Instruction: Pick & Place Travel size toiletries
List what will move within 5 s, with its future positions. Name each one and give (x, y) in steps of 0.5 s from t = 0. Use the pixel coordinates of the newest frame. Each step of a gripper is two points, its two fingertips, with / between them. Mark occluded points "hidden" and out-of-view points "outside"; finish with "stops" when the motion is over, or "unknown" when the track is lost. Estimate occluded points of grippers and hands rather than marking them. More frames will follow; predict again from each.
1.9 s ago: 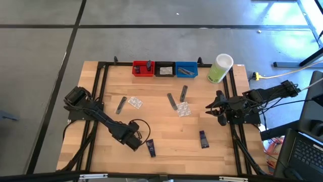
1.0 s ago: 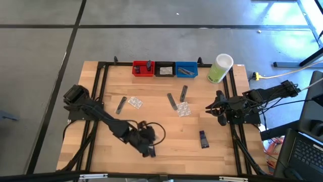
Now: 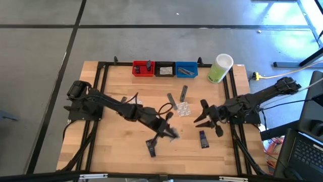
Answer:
silver blister pack: (173, 134) (175, 119) (177, 112) (178, 111) (178, 111) (177, 108) (174, 93) (170, 77) (167, 65) stops
robot's left gripper: (177, 138)/(177, 138) (178, 120)/(178, 120) (177, 113)/(177, 113) (178, 112)/(178, 112) (178, 112)/(178, 112) (178, 113)/(178, 115) (167, 109)/(169, 116) (163, 121)/(163, 129) (153, 119)/(153, 126) stops
robot's right gripper: (195, 126)/(194, 122) (188, 117)/(188, 112) (178, 112)/(178, 106) (176, 111)/(177, 105) (176, 109)/(176, 107) (176, 108)/(176, 108) (178, 90)/(178, 90) (170, 71)/(170, 71) (169, 64)/(169, 64) (165, 63)/(165, 63) (167, 65)/(167, 65)

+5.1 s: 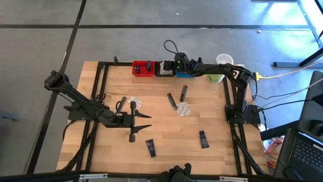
robot's right gripper: (168, 65)/(168, 65) (169, 64)/(169, 64) (168, 65)/(168, 65) (167, 65)/(169, 65) (165, 61)/(168, 61) (167, 63)/(167, 62) (174, 84)/(174, 84) (187, 104)/(187, 104) (192, 118)/(193, 118) (199, 133)/(199, 133) (204, 140)/(204, 140)

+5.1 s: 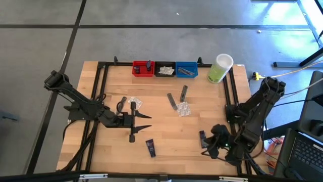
robot's left gripper: (152, 118)/(152, 125) (149, 128)/(147, 134) (149, 123)/(148, 129) (154, 118)/(153, 124) (154, 118)/(153, 124) (154, 118)/(153, 124) (154, 116)/(154, 122) (154, 110)/(154, 115) (152, 108)/(153, 113) stops
robot's right gripper: (204, 140)/(204, 140) (203, 146)/(203, 146) (203, 143)/(204, 143) (203, 142)/(207, 139) (199, 142)/(207, 138) (201, 140)/(207, 136) (199, 134)/(206, 129) (192, 119)/(199, 115) (175, 112)/(180, 107) (171, 109)/(177, 102) (170, 110)/(177, 103)

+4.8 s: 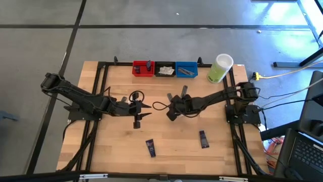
gray utility knife: (172, 101) (171, 101) (171, 101) (171, 103) (172, 106) (172, 109) (171, 111) (169, 114) (167, 114) stops
robot's left gripper: (151, 108)/(152, 113) (152, 108)/(152, 113) (152, 108)/(152, 113) (152, 108)/(152, 113) (152, 108)/(152, 113) (150, 109)/(150, 114) (150, 111)/(149, 115) (159, 116)/(158, 120) (164, 114)/(163, 118) stops
robot's right gripper: (170, 109)/(177, 103) (171, 110)/(177, 104) (173, 109)/(176, 106) (174, 109)/(174, 109) (176, 110)/(176, 110) (176, 113)/(176, 113) (175, 117)/(175, 117) (173, 118)/(173, 118) (171, 119)/(171, 119) (170, 119)/(170, 119) (168, 119)/(168, 119)

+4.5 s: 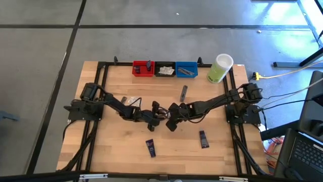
gray utility knife: (166, 113) (166, 114) (166, 114) (166, 115) (167, 120) (168, 122) (168, 122) (170, 118) (178, 102) (185, 81) (186, 69)
robot's left gripper: (165, 113)/(164, 117) (164, 113)/(163, 117) (163, 115)/(163, 115) (163, 116)/(163, 116) (163, 123)/(163, 123) (162, 123)/(162, 123) (162, 123)/(162, 123) (163, 122)/(162, 124) (164, 112)/(163, 119) (163, 107)/(163, 114) (163, 105)/(163, 113)
robot's right gripper: (170, 119)/(170, 119) (168, 119)/(168, 119) (167, 119)/(167, 119) (169, 121)/(171, 116) (172, 126)/(174, 120) (169, 126)/(171, 120) (170, 123)/(170, 122) (170, 121)/(170, 121) (185, 100)/(185, 99) (188, 79)/(189, 79) (189, 69)/(189, 69)

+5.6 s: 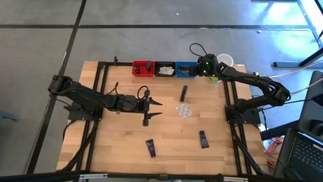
robot's left gripper: (163, 105)/(163, 113) (163, 105)/(163, 113) (163, 105)/(163, 113) (163, 105)/(163, 113) (163, 106)/(163, 113) (163, 106)/(162, 113) (163, 106)/(162, 113) (161, 106)/(160, 113) (149, 111)/(148, 118) (141, 126)/(138, 133) (147, 140)/(142, 146)
robot's right gripper: (190, 70)/(191, 70) (189, 70)/(189, 70) (188, 69)/(190, 70) (189, 65)/(193, 65) (183, 63)/(186, 62) (177, 73)/(177, 73) (179, 84)/(179, 84) (192, 107)/(192, 107) (198, 118)/(198, 118) (195, 119)/(196, 118) (194, 121)/(195, 117)

